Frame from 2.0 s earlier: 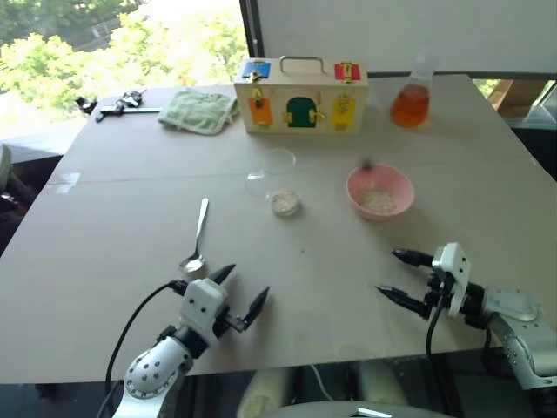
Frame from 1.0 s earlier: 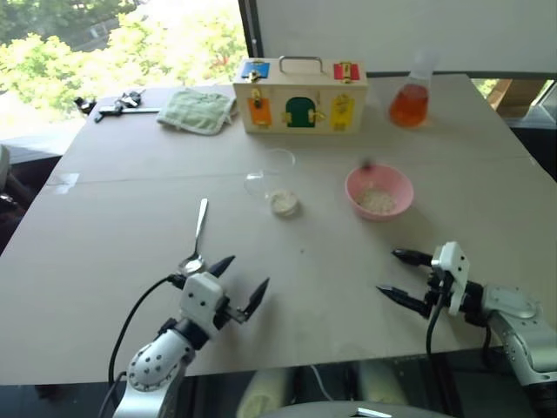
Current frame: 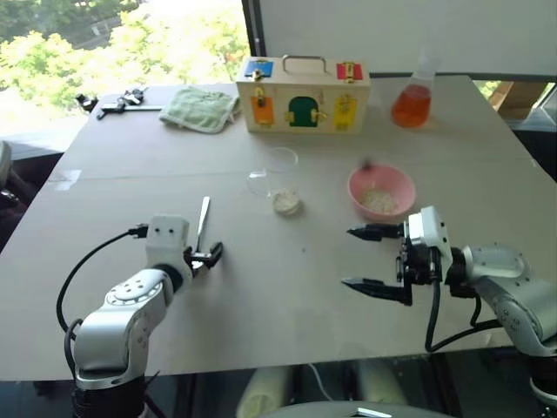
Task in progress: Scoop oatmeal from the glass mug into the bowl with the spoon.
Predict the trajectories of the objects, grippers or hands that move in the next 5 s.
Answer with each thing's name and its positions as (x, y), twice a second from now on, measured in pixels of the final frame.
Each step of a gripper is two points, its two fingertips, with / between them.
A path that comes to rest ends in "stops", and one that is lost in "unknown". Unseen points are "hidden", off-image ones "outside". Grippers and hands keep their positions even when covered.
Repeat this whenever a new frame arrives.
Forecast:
metal spoon: (197, 242) (200, 247) (205, 254) (281, 253) (296, 249) (298, 241) (310, 249) (312, 246) (319, 231) (333, 181) (328, 137)
left gripper: (180, 242)/(219, 244) (190, 248)/(215, 249) (201, 255)/(210, 256) (276, 254)/(280, 258) (290, 251)/(293, 254) (291, 244)/(294, 247) (263, 219)/(293, 256) (253, 216)/(284, 247) (236, 201)/(269, 228) (224, 184)/(258, 208) (227, 164)/(260, 183)
right gripper: (346, 231)/(340, 280) (347, 227)/(339, 274) (346, 224)/(337, 268) (328, 227)/(315, 260) (319, 217)/(312, 224) (314, 215)/(311, 219) (327, 208)/(323, 212) (331, 205)/(326, 209) (341, 188)/(336, 191) (366, 132)/(362, 136) (365, 81)/(360, 86)

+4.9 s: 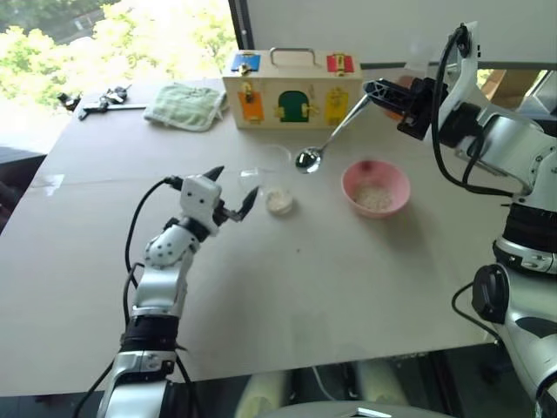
metal spoon: (330, 138) (322, 131) (313, 124) (307, 137) (299, 166) (308, 164) (323, 150) (333, 138) (335, 134) (336, 126) (366, 126)
clear glass mug: (273, 180) (278, 177) (283, 174) (287, 173) (290, 174) (294, 177) (297, 177) (297, 174) (297, 173) stops
left gripper: (225, 165)/(259, 185) (238, 159)/(260, 172) (251, 152)/(262, 159) (259, 148)/(265, 153) (266, 150)/(271, 153) (270, 152)/(275, 155) (273, 151)/(277, 154) (272, 148)/(277, 152) (270, 149)/(275, 152) (273, 152)/(278, 155) (275, 152)/(279, 154)
right gripper: (367, 83)/(363, 88) (354, 73)/(350, 77) (340, 62)/(336, 67) (325, 81)/(321, 86) (306, 125)/(302, 131) (329, 125)/(324, 130) (354, 110)/(350, 115) (373, 96)/(369, 101) (378, 95)/(373, 100) (381, 90)/(378, 96) (417, 96)/(415, 104)

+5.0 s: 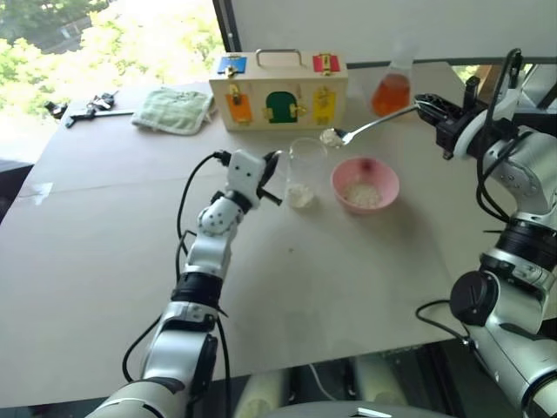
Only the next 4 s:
metal spoon: (366, 126) (388, 156) (385, 149) (384, 147) (360, 110) (319, 136) (287, 168) (238, 181) (246, 181)
clear glass mug: (301, 172) (298, 167) (293, 165) (294, 166) (296, 166) (293, 166) (281, 171) (238, 185) (244, 185)
left gripper: (275, 152)/(279, 154) (271, 147)/(276, 149) (264, 147)/(269, 149) (264, 147)/(269, 149) (267, 147)/(273, 149) (263, 146)/(268, 148) (252, 154)/(257, 157) (189, 181)/(210, 185) (174, 226)/(215, 238)
right gripper: (417, 96)/(415, 104) (431, 126)/(429, 132) (404, 115)/(400, 120) (399, 110)/(394, 115) (401, 66)/(397, 72) (362, 79)/(358, 87) (353, 77)/(350, 84) (383, 210)/(363, 220) (386, 253)/(366, 279)

